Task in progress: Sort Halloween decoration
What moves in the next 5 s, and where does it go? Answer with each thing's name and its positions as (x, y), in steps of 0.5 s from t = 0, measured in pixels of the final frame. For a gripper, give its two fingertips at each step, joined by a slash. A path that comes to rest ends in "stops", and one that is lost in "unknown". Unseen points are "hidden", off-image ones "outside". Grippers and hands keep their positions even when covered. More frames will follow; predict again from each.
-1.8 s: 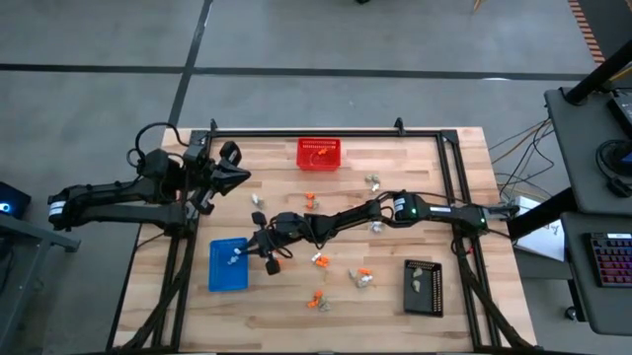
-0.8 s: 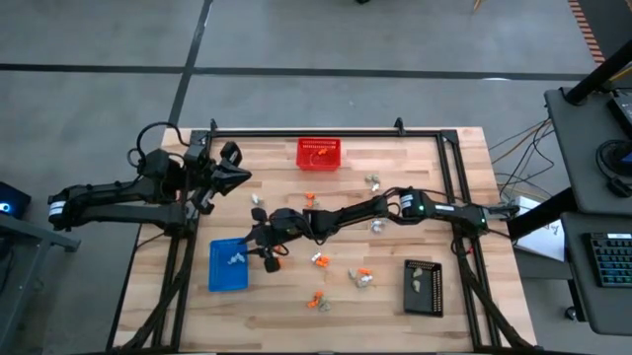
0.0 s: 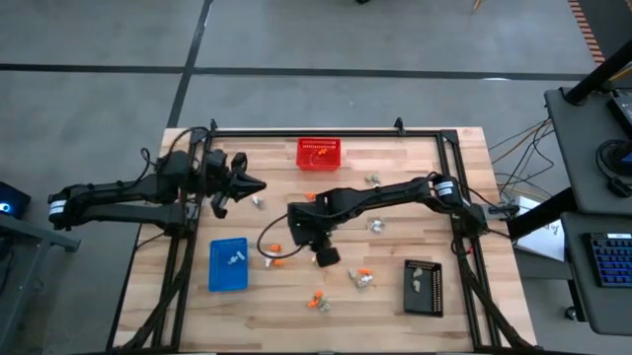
robot's left gripper: (267, 185)/(267, 185) (281, 195)/(281, 195) (283, 198)/(283, 198) (291, 202)/(291, 202) (301, 206)/(301, 206) (306, 203)/(306, 203) (307, 194)/(307, 197) stops
robot's right gripper: (312, 249)/(310, 244) (346, 250)/(344, 245) (358, 244)/(357, 239) (374, 230)/(374, 226) (365, 221)/(365, 217) (354, 212)/(354, 208) stops

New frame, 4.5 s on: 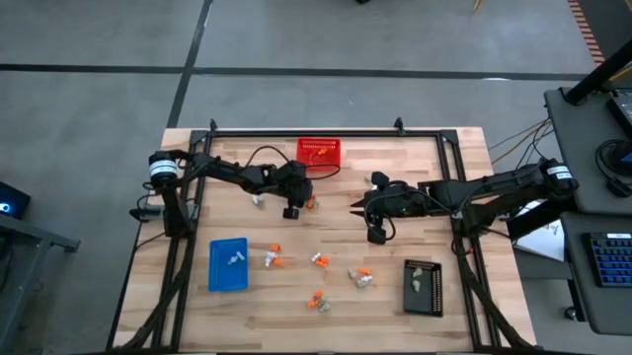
small orange pumpkin decoration: (311, 197) (311, 197) hidden hidden hidden (318, 152) (321, 148) (322, 148) (319, 151) (318, 154) (318, 157)
robot's left gripper: (309, 193)/(309, 198) (309, 194)/(309, 196) (310, 183)/(310, 185) (314, 157)/(314, 159) (312, 146)/(312, 148) (312, 152)/(312, 154) (319, 148)/(320, 150) (320, 152)/(320, 154) (314, 155)/(315, 157) stops

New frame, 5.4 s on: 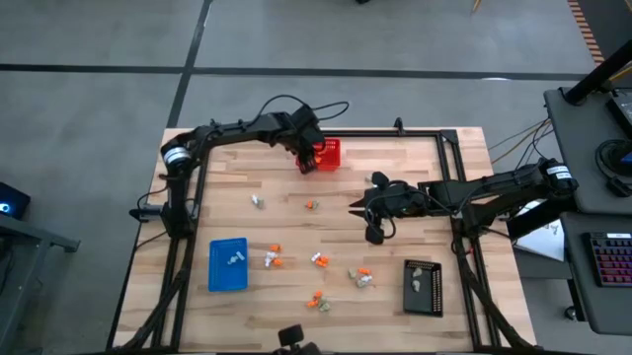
small white skull decoration: hidden hidden hidden hidden (376, 229) hidden hidden hidden hidden (316, 220) (292, 224)
robot's left gripper: (312, 152)/(313, 156) (318, 157)/(319, 162) (312, 174)/(313, 178) (306, 175)/(307, 180) (307, 176)/(307, 181) (307, 175)/(308, 180) (307, 175)/(308, 180) (309, 172)/(310, 177) (308, 178)/(309, 184) (285, 184)/(285, 190) (263, 182)/(262, 188)
robot's right gripper: (349, 211)/(350, 207) (349, 205)/(350, 202) (363, 210)/(364, 207) (372, 219)/(373, 216) (382, 233)/(383, 230) (380, 235)/(381, 227) (378, 234)/(379, 229) (376, 232)/(376, 232) (357, 230)/(357, 230) (316, 222)/(316, 222) (293, 226)/(293, 225)

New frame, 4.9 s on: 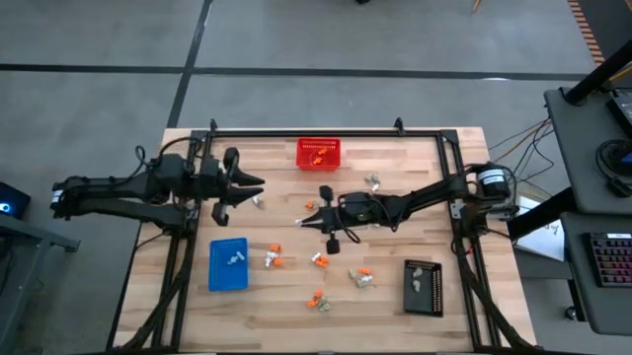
small white skull decoration: (298, 222) (266, 231) (245, 235) (236, 242) (233, 248) (229, 250) stops
robot's left gripper: (265, 182)/(264, 188) (260, 180)/(259, 186) (260, 181)/(259, 187) (259, 181)/(259, 187) (260, 181)/(259, 187) (261, 179)/(261, 185) (265, 172)/(266, 178) (282, 186)/(283, 191) (291, 195)/(292, 200) (293, 221)/(293, 226) (286, 238)/(286, 243)
robot's right gripper: (300, 223)/(300, 223) (266, 230)/(266, 230) (248, 235)/(248, 235) (238, 241)/(238, 241) (239, 246)/(238, 242) (241, 247)/(239, 240) (283, 239)/(281, 235) (344, 241)/(342, 237) (362, 237)/(362, 233) (360, 232)/(359, 228) (358, 232)/(356, 228)

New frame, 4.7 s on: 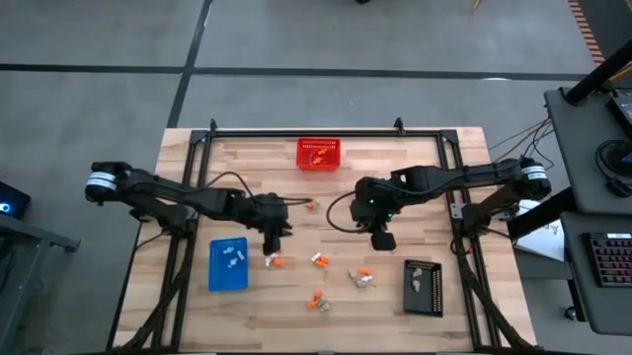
robot's left gripper: (292, 230)/(292, 235) (285, 241)/(286, 247) (281, 243)/(283, 249) (280, 244)/(280, 251) (279, 245)/(280, 252) (280, 247)/(280, 252) (280, 248)/(280, 248) (286, 236)/(286, 236) (306, 200)/(306, 200) (318, 158)/(318, 158) (314, 149)/(314, 149)

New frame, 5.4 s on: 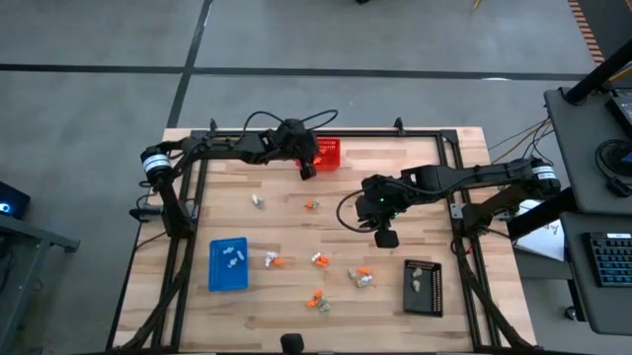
robot's left gripper: (320, 150)/(320, 151) (319, 151)/(319, 151) (316, 156)/(316, 156) (313, 155)/(313, 155) (313, 153)/(313, 157) (314, 146)/(315, 149) (314, 148)/(314, 152) (305, 162)/(305, 166) stops
robot's right gripper: (360, 227)/(359, 223) (360, 227)/(359, 223) (361, 227)/(360, 224) (361, 227)/(360, 224) (361, 227)/(360, 224) (360, 224)/(360, 221) (368, 221)/(370, 218) (382, 216)/(384, 214) (379, 211)/(382, 208) (377, 215)/(385, 209) (379, 220)/(386, 215)

